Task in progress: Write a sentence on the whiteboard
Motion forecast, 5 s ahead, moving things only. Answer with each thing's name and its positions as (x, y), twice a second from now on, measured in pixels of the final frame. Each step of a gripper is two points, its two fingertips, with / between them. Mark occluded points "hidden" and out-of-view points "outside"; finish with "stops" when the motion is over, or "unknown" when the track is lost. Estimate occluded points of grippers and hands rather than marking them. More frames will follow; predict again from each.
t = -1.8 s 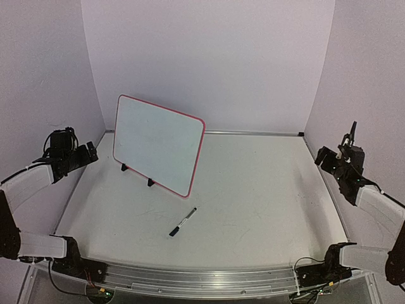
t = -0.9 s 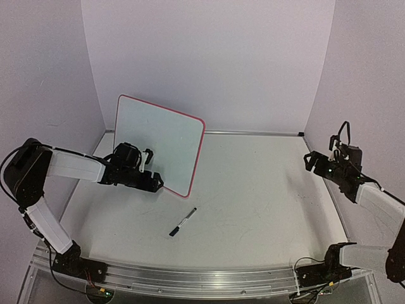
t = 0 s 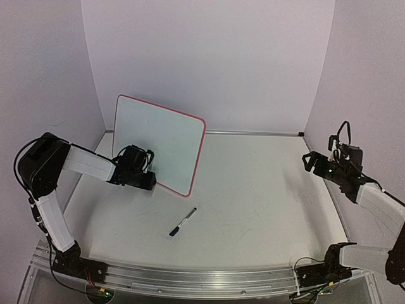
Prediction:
red-framed whiteboard: (158, 145) (158, 144) (167, 143) (178, 143) (189, 144) (200, 145) (203, 145) (197, 145) (193, 144) stops
left gripper: (156, 183)/(153, 179) (156, 182)/(154, 179) (175, 183)/(173, 181) (192, 185)/(189, 183) (201, 187)/(198, 184) (211, 189)/(208, 186) (195, 181)/(193, 176) (177, 182)/(174, 176) (171, 189)/(171, 181) (177, 217)/(180, 208) (179, 234)/(177, 227)
right gripper: (305, 168)/(302, 157) (306, 168)/(303, 157) (306, 168)/(303, 156) (297, 166)/(294, 156) (279, 163)/(275, 154) (261, 160)/(256, 153) (243, 158)/(238, 153) (228, 156)/(224, 152) (225, 155)/(221, 151) (244, 152)/(240, 144) (258, 153)/(253, 144)

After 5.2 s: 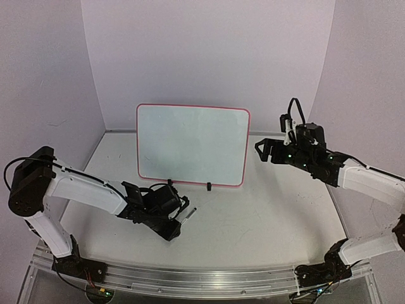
white marker: (185, 220) (187, 220) (195, 217) (212, 213) (218, 212) (220, 214) (219, 216) (218, 218) (217, 209) (216, 187) (216, 185)
dark blue marker cap: (174, 231) (177, 231) (182, 227) (198, 223) (202, 224) (206, 225) (204, 227) (202, 229) (200, 219) (198, 193) (197, 190)
left gripper: (178, 236)/(173, 229) (178, 233)/(175, 229) (184, 229)/(181, 226) (199, 225)/(196, 221) (203, 225)/(201, 221) (206, 227)/(204, 223) (204, 229)/(202, 225) (202, 231)/(200, 227) (198, 219)/(200, 214) (196, 195)/(195, 190) (198, 194)/(198, 189)
right gripper: (259, 154)/(255, 146) (260, 155)/(256, 146) (244, 172)/(242, 167) (233, 206)/(225, 201) (222, 213)/(216, 207) (217, 214)/(212, 208) (216, 219)/(212, 214) (215, 224)/(213, 220) (214, 213)/(212, 210) (213, 191)/(211, 186) (212, 189)/(210, 184)

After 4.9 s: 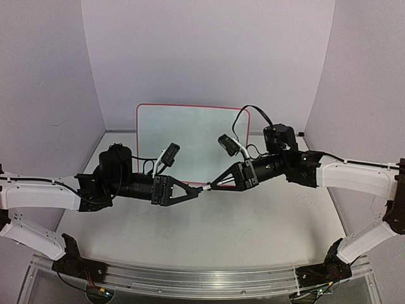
white marker: (216, 185) (221, 182) (241, 167) (246, 167) (248, 164) stops
dark blue marker cap: (197, 190) (194, 189) (178, 193) (172, 219) (172, 222) (172, 224) stops
left gripper: (198, 194)/(197, 189) (195, 192)/(194, 188) (180, 196)/(179, 192) (174, 219)/(174, 215) (176, 211)/(175, 206) (178, 202)/(176, 197) (177, 194)/(174, 188) (174, 189)/(171, 185) (174, 186)/(171, 184) (174, 186)/(171, 183) (179, 191)/(176, 189)
right gripper: (212, 189)/(210, 184) (218, 185)/(217, 181) (241, 170)/(240, 166) (244, 169)/(244, 165) (245, 166)/(244, 162) stops

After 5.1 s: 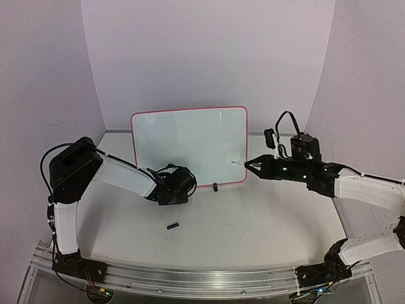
white marker: (249, 163) (251, 163) (249, 157) (232, 146) (206, 142) (187, 138) (175, 141) (169, 136) (163, 136) (159, 130) (158, 132)
left gripper: (180, 193)/(177, 191) (184, 196)/(181, 193) (185, 196)/(184, 190) (161, 164)/(160, 160) (136, 131)/(135, 127) (138, 129)/(137, 126) (139, 125)/(139, 122) (140, 129)/(140, 126) (139, 132)/(139, 129) stops
right gripper: (244, 166)/(244, 163) (247, 165)/(247, 161) (245, 159)/(245, 156) (228, 148)/(228, 145) (203, 145)/(203, 141) (183, 141)/(183, 137) (171, 143)/(171, 139) (166, 138)/(166, 134) (159, 138)/(159, 134) (155, 133)/(155, 129) (154, 135)/(154, 131)

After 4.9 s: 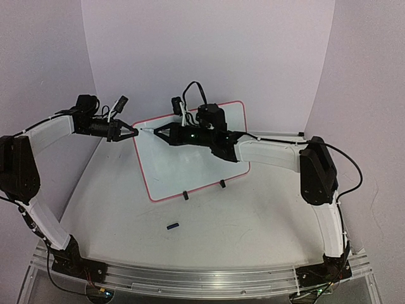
white marker: (158, 130) (161, 144) (164, 144) (164, 137) (161, 138) (158, 143) (163, 148) (165, 144) (166, 138) (167, 137) (167, 144)
right gripper: (154, 133)/(154, 129) (157, 146)/(157, 142) (160, 146)/(160, 143) (160, 139)/(160, 136) (157, 140)/(157, 136) (154, 145)/(154, 142) (158, 150)/(158, 146) (161, 147)/(161, 143) (161, 140)/(162, 136) (162, 140)/(162, 136) (163, 147)/(163, 143)

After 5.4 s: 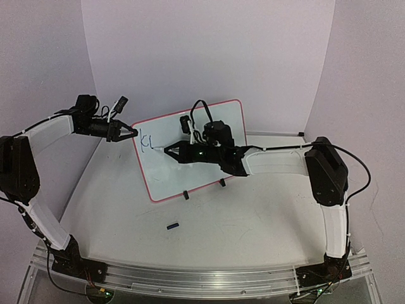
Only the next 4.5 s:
white marker: (168, 149) (168, 136) (164, 131) (165, 134) (167, 137) (169, 141) (170, 146) (170, 147) (169, 141) (170, 137)
right gripper: (164, 152)/(164, 148) (163, 138)/(164, 134) (160, 133)/(160, 130) (160, 137)/(161, 133) (163, 140)/(163, 136) (165, 143)/(165, 139) (166, 148)/(166, 145) (165, 149)/(165, 145) (164, 143)/(165, 139) (165, 139)/(165, 136)

